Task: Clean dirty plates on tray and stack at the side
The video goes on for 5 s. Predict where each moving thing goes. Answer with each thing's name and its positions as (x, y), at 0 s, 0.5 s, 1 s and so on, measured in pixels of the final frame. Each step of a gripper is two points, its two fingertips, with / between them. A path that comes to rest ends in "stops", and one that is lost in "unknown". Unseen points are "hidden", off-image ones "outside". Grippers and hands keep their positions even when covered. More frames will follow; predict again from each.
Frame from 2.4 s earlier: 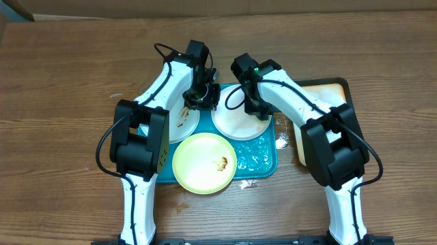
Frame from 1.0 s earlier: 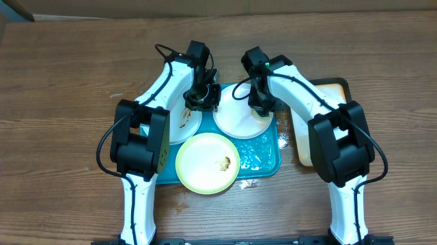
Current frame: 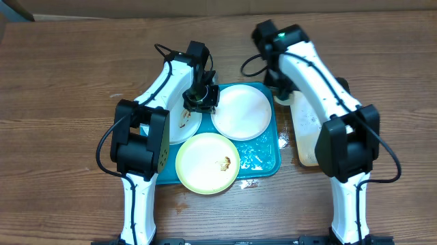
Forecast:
pale pink plate: (241, 112) (230, 87) (214, 86) (197, 83) (188, 53) (199, 46) (200, 46) (216, 73) (206, 66) (195, 58) (184, 51)
green and yellow sponge: (283, 96) (304, 97) (319, 100) (329, 105) (328, 114) (328, 117) (331, 117) (330, 117) stops
robot's left gripper: (211, 112)/(212, 112) (200, 82)/(200, 82) (186, 87)/(187, 87) (167, 67)/(167, 67) (168, 45)/(168, 45) (186, 35)/(186, 35) (187, 36)/(187, 36) (201, 60)/(201, 60) (200, 60)/(201, 60) (189, 73)/(189, 73) (150, 60)/(150, 60)
robot's right gripper: (291, 89)/(291, 90) (316, 91)/(316, 91) (318, 96)/(318, 96) (337, 99)/(337, 99) (334, 114)/(334, 114) (334, 114)/(334, 114) (338, 115)/(338, 115) (337, 115)/(337, 115) (337, 115)/(337, 115) (337, 115)/(337, 115) (333, 115)/(333, 115)

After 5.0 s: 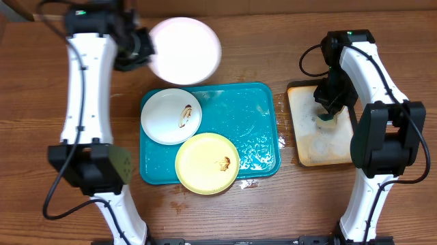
pale pink plate: (184, 51) (121, 63) (104, 108) (97, 112) (90, 115) stops
robot's left gripper: (150, 60)/(150, 60) (92, 81)/(92, 81) (78, 128)/(78, 128) (59, 136)/(61, 134) (60, 139)/(70, 126) (103, 95)/(118, 88) (125, 104)/(142, 101) (140, 119)/(151, 118) (140, 119)/(152, 118) (136, 111)/(149, 110) (136, 111)/(149, 109)

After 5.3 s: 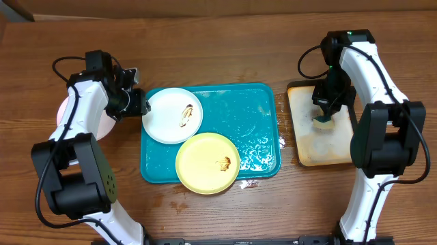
white plate: (173, 116) (178, 115) (183, 114) (185, 114) (187, 114) (190, 114) stops
green and yellow sponge: (324, 120) (324, 120) (324, 120) (324, 120) (324, 120) (307, 106) (307, 119) (325, 123) (323, 124) (321, 119) (301, 102)
robot's left gripper: (136, 110)/(148, 109) (141, 115)/(153, 114) (152, 113)/(163, 112) (149, 111)/(164, 110) (159, 114)/(160, 114) stops
robot's right gripper: (328, 115)/(329, 115) (329, 116)/(329, 116) (329, 117)/(329, 117) (329, 116)/(329, 116) (329, 116)/(329, 116) (307, 103)/(307, 103) (312, 121)/(312, 121) (329, 119)/(329, 119) (328, 122)/(328, 122) (324, 116)/(324, 116) (300, 99)/(300, 99)

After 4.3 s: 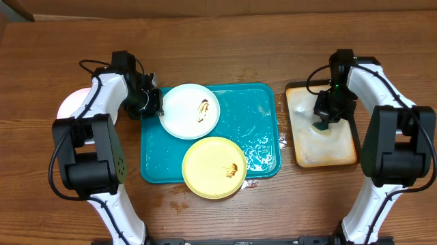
white plate: (190, 112) (190, 112) (199, 113) (212, 115) (213, 115) (217, 114) (219, 114) (217, 114) (215, 115) (220, 116) (226, 118)
yellow plate: (214, 167) (214, 167) (215, 170) (217, 174) (217, 174) (217, 175) (217, 175) (217, 175) (217, 178) (217, 186) (216, 194)
green and yellow sponge: (322, 125) (311, 109) (279, 104) (243, 115) (230, 121) (227, 124) (230, 123) (227, 117) (218, 113) (230, 115) (241, 117)
robot's left gripper: (161, 114)/(161, 114) (161, 115)/(161, 115) (171, 112)/(171, 112) (182, 114)/(182, 114) (182, 115)/(182, 115) (180, 116)/(180, 116) (189, 117)/(189, 117) (186, 118)/(186, 118) (185, 119)/(185, 119) (185, 120)/(191, 120) (184, 117)/(195, 117)
robot's right gripper: (324, 122)/(324, 122) (319, 101)/(319, 101) (278, 103)/(278, 103) (243, 112)/(244, 112) (224, 126)/(224, 126) (213, 126)/(213, 126) (236, 121)/(236, 121) (229, 110)/(229, 110) (221, 116)/(221, 116) (244, 115)/(244, 115) (248, 114)/(248, 114)

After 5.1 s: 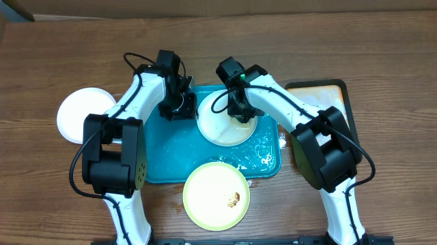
green and yellow sponge: (243, 118) (243, 118) (245, 118) (248, 118) (248, 116) (247, 114) (241, 110) (222, 105) (217, 110) (215, 113) (213, 115)
robot's left gripper: (184, 117)/(196, 117) (191, 116)/(203, 116) (200, 117)/(203, 117) (206, 115)/(206, 115) (202, 116)/(202, 116) (201, 116)/(201, 116) (196, 117)/(197, 117) stops
robot's right gripper: (248, 114)/(248, 114) (248, 114)/(248, 114) (251, 114)/(251, 114) (254, 114)/(254, 114) (231, 113)/(231, 113) (238, 111)/(239, 111) (245, 105)/(245, 105) (226, 98)/(226, 98) (221, 109)/(221, 109) (214, 111)/(214, 111) (209, 113)/(209, 113)

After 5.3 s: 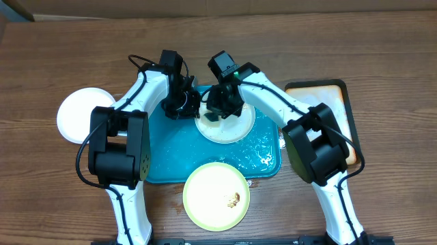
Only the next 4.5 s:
white plate: (225, 115) (225, 115) (225, 114) (225, 114) (225, 114) (224, 114) (224, 114) (224, 114) (218, 114) (205, 112)
green and yellow sponge: (212, 116) (239, 109) (226, 103) (218, 110) (214, 125) (207, 116) (225, 112) (241, 105) (249, 86) (259, 77)
robot's left gripper: (196, 117)/(196, 117) (196, 117)/(196, 117) (196, 117)/(196, 117) (196, 117)/(196, 117) (196, 117)/(196, 117) (195, 117)/(195, 117) (195, 117)/(195, 117) (195, 117)/(195, 117) (189, 119)/(189, 119) (167, 92)/(167, 92)
robot's right gripper: (219, 113)/(219, 113) (244, 106)/(244, 106) (225, 97)/(225, 97) (219, 105)/(219, 105) (214, 120)/(214, 120) (208, 109)/(208, 109) (233, 108)/(233, 108) (248, 108)/(248, 108) (251, 71)/(251, 71) (279, 64)/(279, 64)

